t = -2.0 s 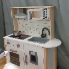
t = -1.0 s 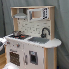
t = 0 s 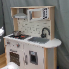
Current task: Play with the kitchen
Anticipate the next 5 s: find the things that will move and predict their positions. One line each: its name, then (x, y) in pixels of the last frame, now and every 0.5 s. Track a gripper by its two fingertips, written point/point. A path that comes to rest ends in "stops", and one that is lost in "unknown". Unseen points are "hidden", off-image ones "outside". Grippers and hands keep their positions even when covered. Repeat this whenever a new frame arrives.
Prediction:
white robot gripper: (0, 25)/(3, 27) (0, 20)/(2, 23) (0, 16)/(1, 19) (0, 14)/(1, 17) (0, 12)/(1, 16) (0, 11)/(1, 16) (0, 9)/(2, 16) (1, 7)/(4, 15) (4, 7)/(7, 17) (8, 9)/(11, 19) (13, 12)/(15, 22)

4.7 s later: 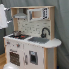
white robot gripper: (10, 9)/(12, 20) (15, 13)/(16, 23) (18, 15)/(19, 23) (20, 16)/(20, 20) (22, 16)/(22, 17) (23, 15)/(24, 16) (26, 15)/(26, 16) (28, 15)/(29, 16) (31, 15)/(31, 16) (33, 15)/(33, 16) (36, 15)/(36, 16)

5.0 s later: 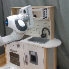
white toy microwave door: (38, 14) (38, 14) (38, 14) (38, 14) (37, 14) (37, 14) (37, 14) (37, 14) (38, 13) (38, 13) (38, 13)
white robot gripper: (36, 15)/(36, 16) (39, 16)/(39, 17) (39, 15)/(39, 16) (38, 15)/(38, 16) (34, 15)/(34, 16) (31, 14)/(31, 15) (30, 13)/(31, 14) (30, 13)/(30, 14) (31, 13)/(31, 14) stops

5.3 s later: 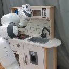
white robot gripper: (32, 12)/(32, 13) (30, 11)/(31, 13) (29, 9)/(30, 15) (27, 9)/(28, 16) (24, 10)/(26, 17) (21, 11)/(24, 18) (17, 12)/(20, 19) (12, 15)/(16, 21) (8, 18)/(13, 23) (4, 22)/(9, 26) (2, 26)/(7, 29)

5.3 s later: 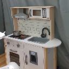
white robot gripper: (0, 28)/(5, 31) (0, 35)/(4, 37) (0, 42)/(4, 43) (2, 42)/(6, 43) (4, 42)/(9, 43) (5, 42)/(10, 43) (6, 42)/(10, 43) (7, 42)/(9, 43) (7, 42)/(9, 43) stops

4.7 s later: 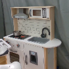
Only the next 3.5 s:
white robot gripper: (7, 42)/(9, 43) (7, 41)/(9, 43) (7, 41)/(9, 44) (7, 41)/(9, 44) (8, 41)/(9, 44) (8, 41)/(8, 44) (8, 41)/(9, 45) (7, 40)/(8, 45)

